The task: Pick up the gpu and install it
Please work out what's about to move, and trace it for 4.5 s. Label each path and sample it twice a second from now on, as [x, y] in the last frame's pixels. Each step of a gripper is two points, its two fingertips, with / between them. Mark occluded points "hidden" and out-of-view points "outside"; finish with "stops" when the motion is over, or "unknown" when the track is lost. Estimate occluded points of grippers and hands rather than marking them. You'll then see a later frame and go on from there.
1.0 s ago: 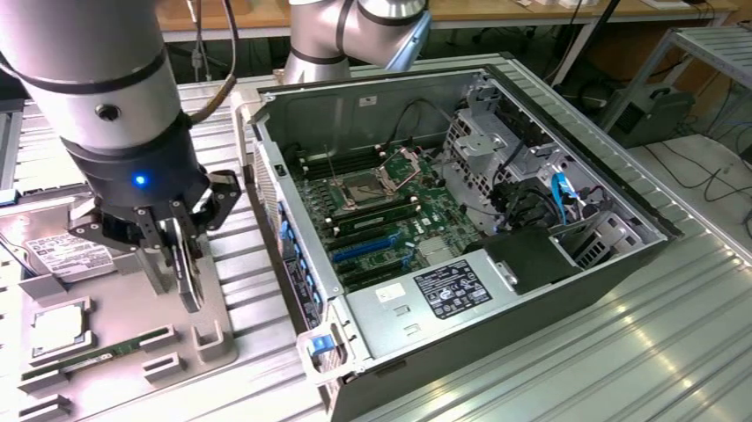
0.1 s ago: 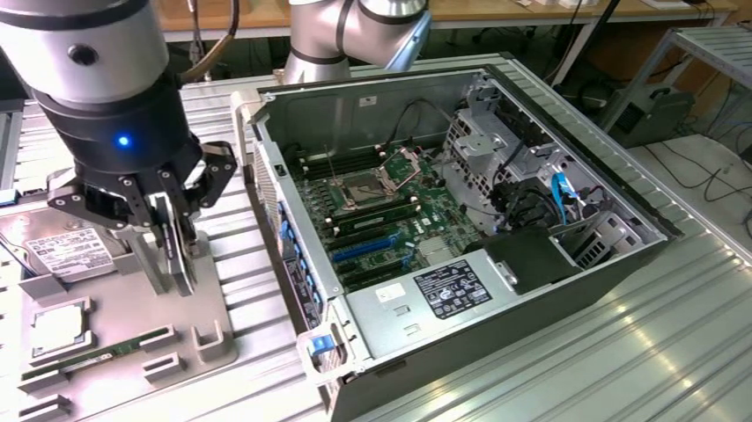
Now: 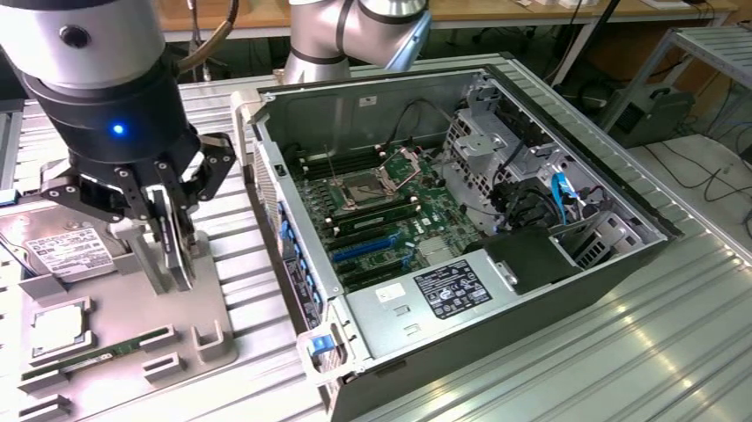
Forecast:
graphics card: [172, 236] [168, 227] [162, 210] [158, 195] [158, 188] [159, 182] [160, 176] [163, 174] [173, 172] [188, 168]
gripper: [186, 230]/[165, 236] [183, 220]/[161, 226] [178, 206]/[155, 212] [171, 187]/[147, 193] [166, 172]/[140, 178] [165, 169]/[139, 174] [174, 169]/[148, 174] [177, 172]/[152, 177] [188, 170]/[163, 175] [203, 167]/[179, 172]

